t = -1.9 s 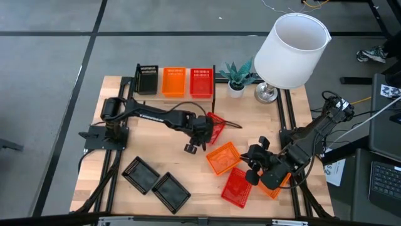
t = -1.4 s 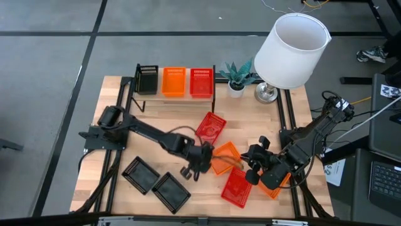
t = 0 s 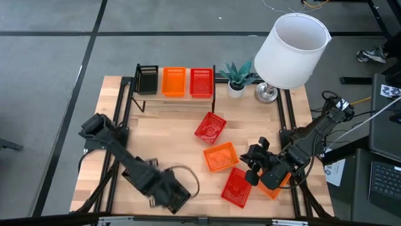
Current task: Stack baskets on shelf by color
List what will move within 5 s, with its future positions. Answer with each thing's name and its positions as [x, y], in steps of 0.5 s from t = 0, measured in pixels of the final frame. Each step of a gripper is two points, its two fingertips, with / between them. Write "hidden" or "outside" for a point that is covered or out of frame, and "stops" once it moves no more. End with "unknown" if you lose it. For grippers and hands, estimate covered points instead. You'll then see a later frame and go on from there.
black plastic basket: [141, 175] [141, 175] [142, 175] [143, 174] [148, 170] [152, 166] [159, 150] [171, 117] [152, 85] [150, 81] [147, 78]
robot's left gripper: [158, 179]/[159, 185] [151, 189]/[153, 194] [150, 188]/[153, 193] [146, 190]/[149, 195] [139, 192]/[139, 192] [144, 189]/[144, 189] [167, 173]/[167, 173] [171, 138]/[171, 138] [155, 108]/[155, 108] [150, 102]/[150, 102] [143, 93]/[143, 93]

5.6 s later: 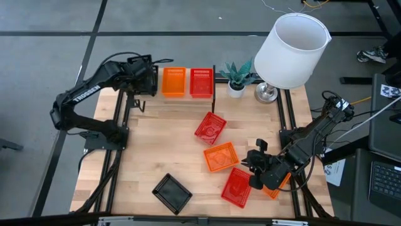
robot's left gripper: [137, 89]/[137, 89] [137, 88]/[137, 88] [138, 88]/[138, 89] [137, 86]/[137, 89] [147, 100]/[147, 104] [165, 133]/[166, 136] [179, 170]/[179, 173] [192, 203]/[193, 207] [193, 212]/[194, 216] [188, 206]/[190, 210] [188, 203]/[190, 207]

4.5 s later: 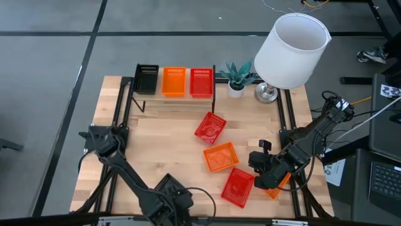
black plastic basket: [172, 194] [173, 195] [174, 194] [172, 190] [167, 163] [161, 123] [155, 82] [151, 68] [147, 72] [143, 76] [145, 77]
robot's left gripper: [188, 206]/[190, 210] [188, 203]/[190, 207] [187, 203]/[189, 207] [182, 199]/[184, 203] [182, 194]/[182, 194] [179, 172]/[179, 172] [173, 110]/[173, 110] [150, 78]/[150, 78] [140, 87]/[140, 87] [144, 86]/[144, 86] [146, 87]/[146, 87]

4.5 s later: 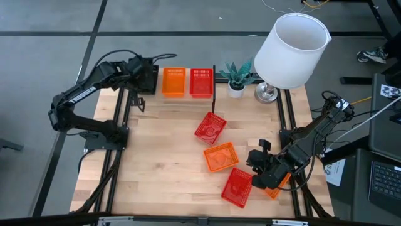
robot's left gripper: [144, 86]/[144, 86] [146, 87]/[146, 87] [147, 86]/[147, 88] [149, 87]/[149, 91] [148, 87]/[148, 92] [150, 91]/[150, 95] [149, 91]/[149, 95] [150, 96]/[150, 100] [144, 98]/[144, 102] [144, 95]/[145, 99] [150, 106]/[150, 110]

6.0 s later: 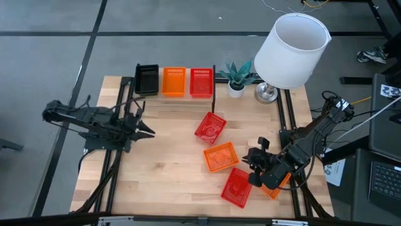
orange plastic basket: [274, 178] [274, 178] [274, 178] [274, 178] [274, 178] [274, 178] [274, 178] [274, 178] [274, 178] [273, 178] [258, 156]
robot's right gripper: [243, 160]/[243, 158] [240, 155]/[241, 153] [231, 155]/[231, 153] [261, 166]/[262, 164] [257, 187]/[258, 185] [258, 189]/[259, 188] [262, 187]/[264, 185] [271, 185]/[275, 181] [264, 188]/[271, 183] [264, 189]/[264, 189] [245, 170]/[245, 170]

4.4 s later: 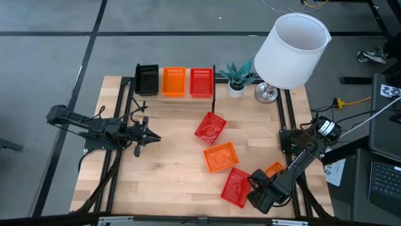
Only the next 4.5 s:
orange plastic basket: [273, 180] [268, 166] [218, 116] [181, 77] [168, 56] [174, 70] [178, 73] [174, 79] stops
robot's right gripper: [262, 190]/[262, 190] [255, 177]/[255, 177] [210, 132]/[210, 132] [179, 79]/[179, 79] [169, 75]/[169, 75] [171, 86]/[171, 86] [177, 86]/[177, 86] [176, 89]/[177, 86] [176, 95]/[177, 90] [200, 152]/[202, 147]

